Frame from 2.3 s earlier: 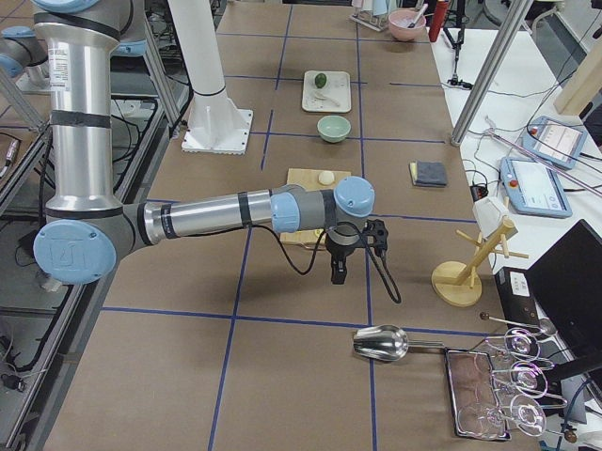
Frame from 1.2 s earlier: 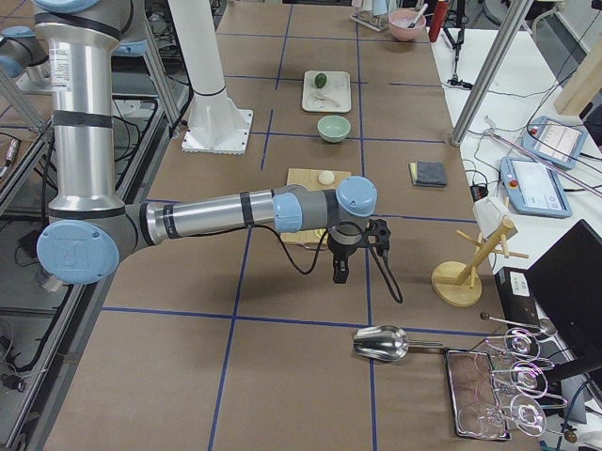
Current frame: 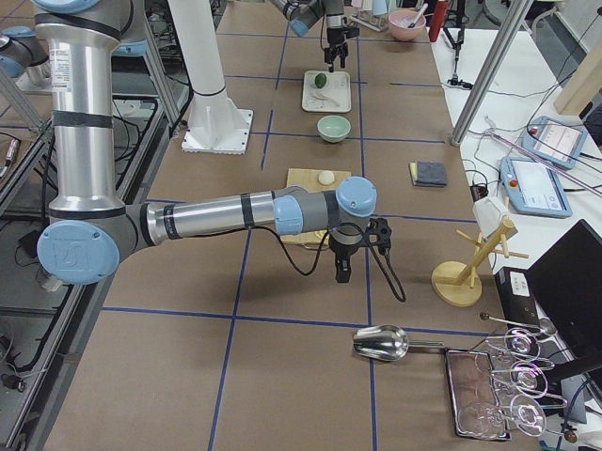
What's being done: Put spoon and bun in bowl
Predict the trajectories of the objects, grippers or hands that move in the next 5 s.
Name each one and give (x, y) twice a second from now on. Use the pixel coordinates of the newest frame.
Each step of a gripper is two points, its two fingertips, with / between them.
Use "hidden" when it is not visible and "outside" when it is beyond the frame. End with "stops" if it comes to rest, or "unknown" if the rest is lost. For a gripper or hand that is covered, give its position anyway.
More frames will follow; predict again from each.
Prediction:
white spoon: (325, 99) (325, 99) (325, 99) (325, 99) (325, 99) (326, 98) (332, 101) (341, 107) (345, 114) (345, 123) (345, 128)
robot's left gripper: (341, 64)/(331, 68) (334, 86)/(323, 94) (333, 92)/(321, 101) (333, 95)/(322, 103) (331, 98)/(324, 103) (328, 98)/(326, 100) (332, 96)/(330, 98) (338, 104)/(336, 105) (346, 114)/(345, 116) (343, 117)/(341, 121) (347, 106)/(344, 114)
robot's right gripper: (337, 249)/(339, 278) (337, 249)/(339, 278) (337, 249)/(339, 279) (336, 249)/(339, 279) (336, 249)/(339, 278) (336, 248)/(339, 278) (337, 248)/(339, 277) (336, 246)/(338, 276) (335, 245)/(337, 275) (335, 244)/(338, 274) (339, 230)/(342, 259)

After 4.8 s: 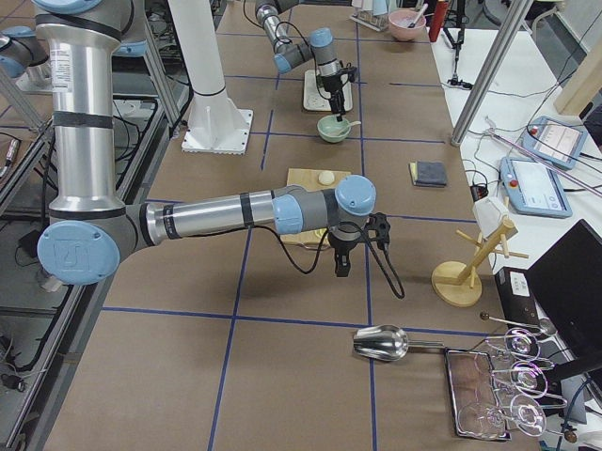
round white bun: (326, 178) (326, 178) (326, 178) (326, 178) (326, 178) (327, 178) (327, 178) (329, 164) (332, 128) (333, 118) (332, 123)
robot's left gripper: (344, 114)/(341, 120) (351, 95)/(346, 104) (357, 64)/(349, 73) (357, 55)/(348, 64) (357, 55)/(348, 64) (357, 54)/(348, 63) (357, 54)/(348, 63) (357, 52)/(349, 61) (356, 45)/(347, 54) stops
robot's right gripper: (337, 240)/(340, 269) (342, 211)/(342, 238) (345, 169)/(342, 192) (332, 163)/(329, 182) (326, 165)/(322, 183) (326, 168)/(324, 182) (326, 174)/(325, 179) (330, 158)/(329, 160) (335, 122)/(335, 124) (335, 110)/(334, 111) (336, 108)/(331, 118)

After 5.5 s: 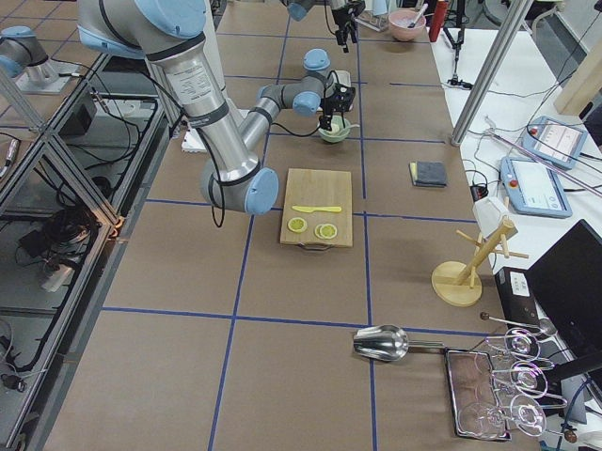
robot's left gripper: (354, 44)/(346, 53) (354, 29)/(345, 38) outside/(348, 5) outside outside outside outside stops
robot's right gripper: (338, 112)/(330, 130) (345, 142)/(337, 163) (351, 192)/(348, 216) (339, 235)/(341, 264) (318, 253)/(320, 283) stops

